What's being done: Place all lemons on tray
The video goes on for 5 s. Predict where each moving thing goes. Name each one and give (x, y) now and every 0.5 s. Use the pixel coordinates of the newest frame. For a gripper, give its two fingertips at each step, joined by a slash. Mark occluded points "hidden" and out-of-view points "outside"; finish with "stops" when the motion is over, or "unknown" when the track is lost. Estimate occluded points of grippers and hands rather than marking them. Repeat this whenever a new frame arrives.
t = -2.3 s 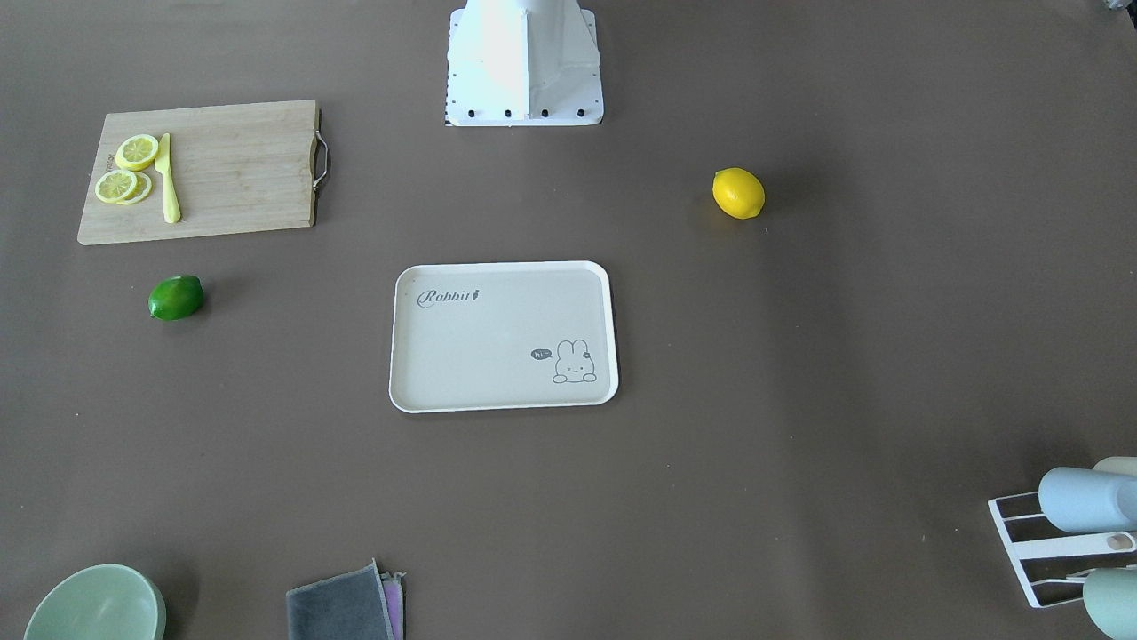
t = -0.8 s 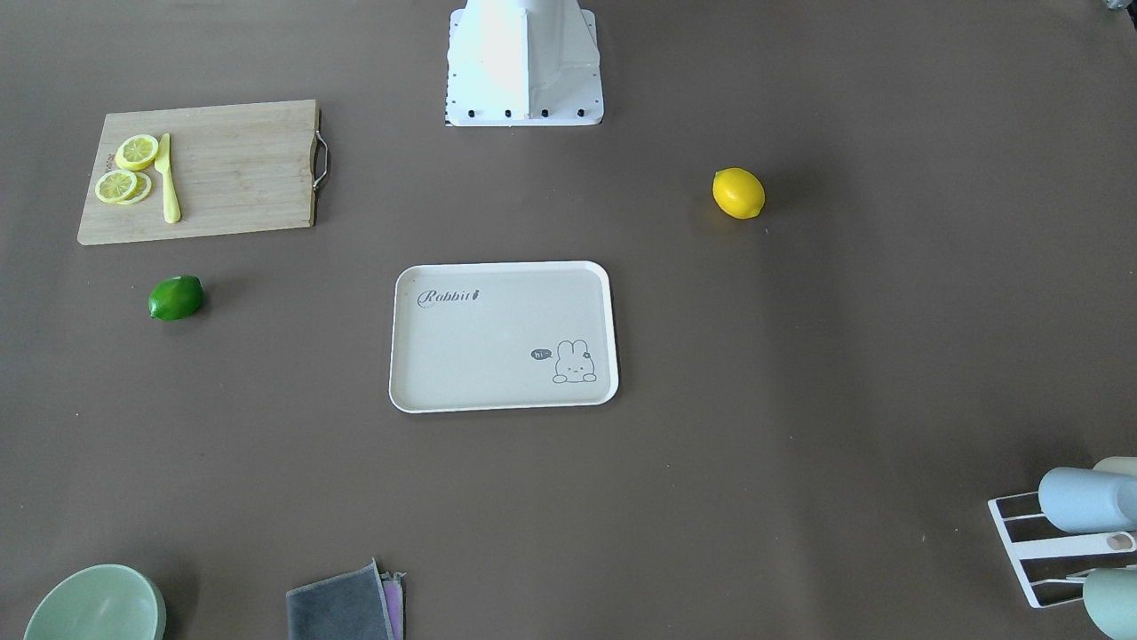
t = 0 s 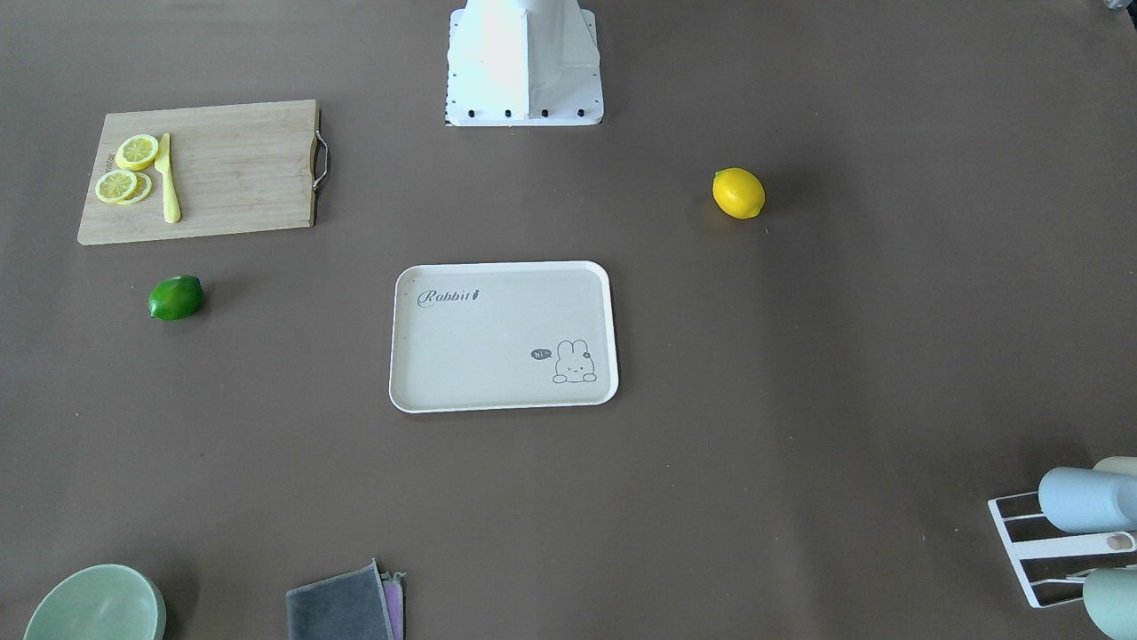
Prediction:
robot's left gripper: outside outside outside outside outside/(1120, 295) (1129, 297)/(1069, 294) (1110, 289)/(1053, 286) (1105, 287)/(1047, 283) (1098, 283)/(1040, 278) (1070, 264)/(1015, 259) (1065, 253)/(1011, 249)
robot's right gripper: outside outside outside outside outside outside (70, 289)/(6, 276) (174, 307)/(115, 286) (180, 330)/(124, 311) (186, 332)/(131, 314) (217, 319)/(163, 302)

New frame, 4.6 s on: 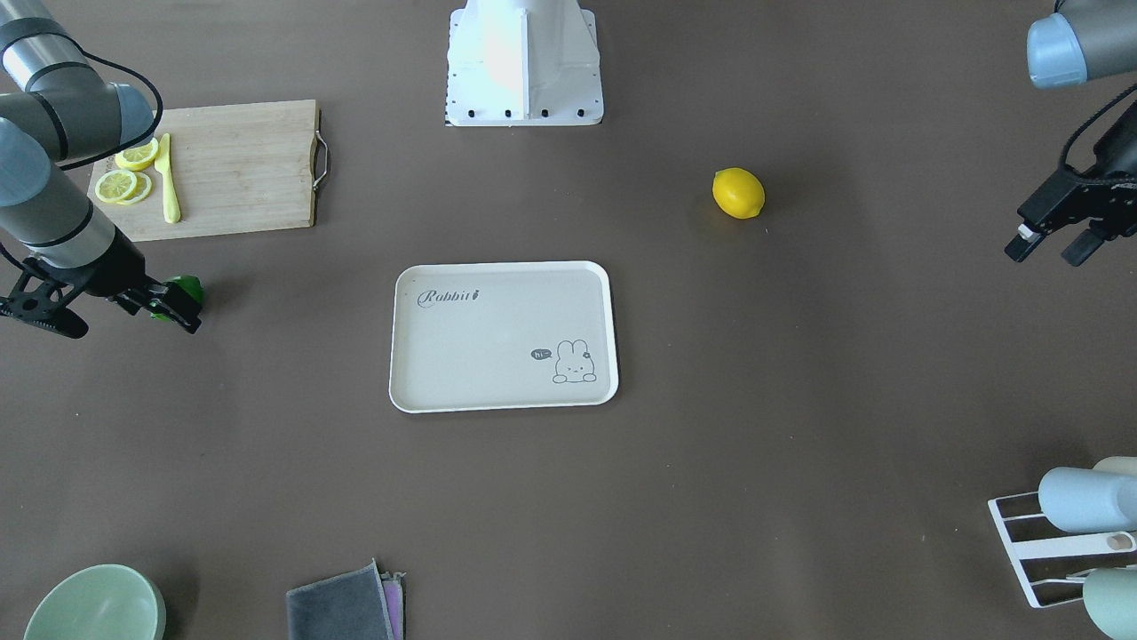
green lime: (176, 297) (179, 297) (179, 297) (179, 293) (179, 270) (192, 266) (210, 267) (261, 269) (307, 270) (320, 270) (332, 270)
yellow lemon: (739, 192) (739, 192) (739, 192) (739, 192) (739, 192) (739, 192) (739, 192) (739, 192) (738, 192) (725, 193) (712, 194)
robot's left gripper: (1068, 261)/(1014, 257) (1062, 251)/(1009, 246) (1057, 248)/(1004, 244) (1054, 245)/(1001, 239) (1028, 240)/(977, 235) (927, 215)/(878, 216) (834, 190)/(787, 197) (782, 174)/(735, 183) (758, 181)/(712, 191) (769, 185)/(722, 195) (735, 192)/(699, 198)
robot's right gripper: (195, 329)/(140, 311) (221, 316)/(167, 299) (219, 300)/(168, 286) (213, 294)/(180, 285) (214, 268)/(180, 259) (215, 263)/(180, 255) (245, 264)/(209, 259) (296, 263)/(257, 264) (342, 264)/(301, 266) (355, 264)/(314, 265) (365, 265)/(325, 266)

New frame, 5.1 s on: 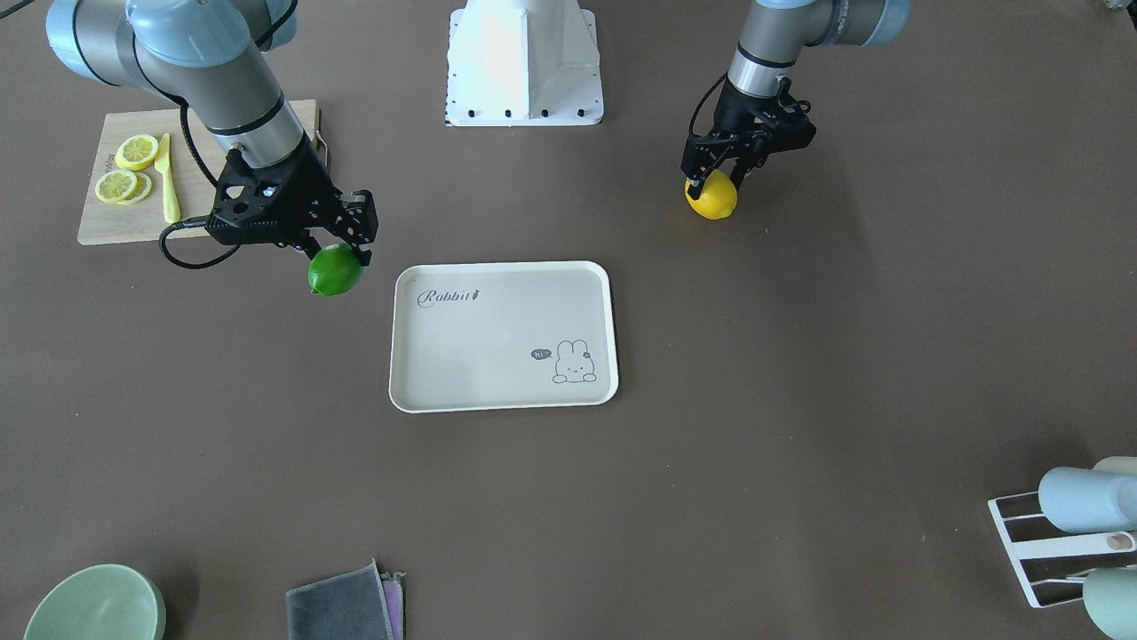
green lime: (334, 270) (374, 292) (414, 314) (433, 327) (441, 333) stops
yellow lemon: (711, 194) (656, 232) (602, 270) (577, 299) (565, 322) stops
robot's left gripper: (731, 191)/(696, 197) (695, 201)/(657, 208) (618, 256)/(577, 264) (588, 307)/(545, 316) (589, 311)/(546, 320) (602, 308)/(545, 320) (712, 321)/(645, 324) (933, 345)/(855, 343) (1063, 323)/(985, 323) outside/(1123, 273) outside
robot's right gripper: (367, 265)/(326, 266) (392, 276)/(351, 278) (441, 309)/(400, 310) (466, 331)/(426, 331) (468, 330)/(430, 330) (482, 327)/(419, 326) (414, 346)/(342, 350) (269, 360)/(189, 368) (143, 345)/(56, 350) outside outside

